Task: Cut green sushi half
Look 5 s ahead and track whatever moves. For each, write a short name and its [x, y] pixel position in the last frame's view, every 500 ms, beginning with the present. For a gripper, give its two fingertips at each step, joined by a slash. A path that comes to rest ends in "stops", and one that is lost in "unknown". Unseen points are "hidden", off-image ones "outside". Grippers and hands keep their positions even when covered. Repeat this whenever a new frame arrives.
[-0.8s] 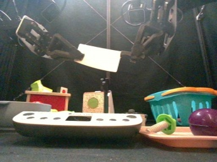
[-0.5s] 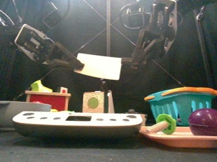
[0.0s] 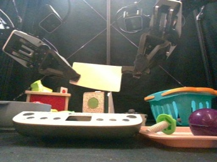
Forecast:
toy cleaver with pale blade: [102, 75] [100, 77] [99, 78] [98, 79] [97, 78] [97, 78] [98, 79] [95, 75] [95, 76] stops
left gripper: [79, 78]/[78, 79] [77, 80]/[75, 80] [75, 81]/[74, 82] [74, 82]/[73, 82] [74, 82]/[72, 82] [73, 82]/[72, 83] [74, 82]/[72, 83] [72, 78]/[70, 78] [72, 79]/[70, 80] stops
right gripper: [139, 72]/[136, 75] [137, 74]/[135, 77] [137, 75]/[134, 78] [136, 75]/[134, 78] [135, 75]/[133, 78] [135, 75]/[133, 78] [135, 75]/[133, 78] [133, 71]/[130, 75] [133, 72]/[130, 76] stops

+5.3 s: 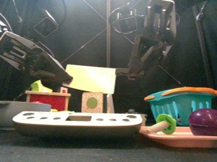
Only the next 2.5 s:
toy cleaver with pale blade: [95, 78] [95, 81] [95, 86] [95, 93] [94, 97] [93, 95]
left gripper: [72, 80]/[70, 81] [71, 84]/[70, 84] [71, 89]/[69, 90] [71, 97]/[69, 97] [68, 103]/[67, 103] [66, 102]/[65, 102]
right gripper: [133, 74]/[131, 78] [133, 77]/[131, 80] [133, 82]/[131, 84] [134, 89]/[132, 91] stops

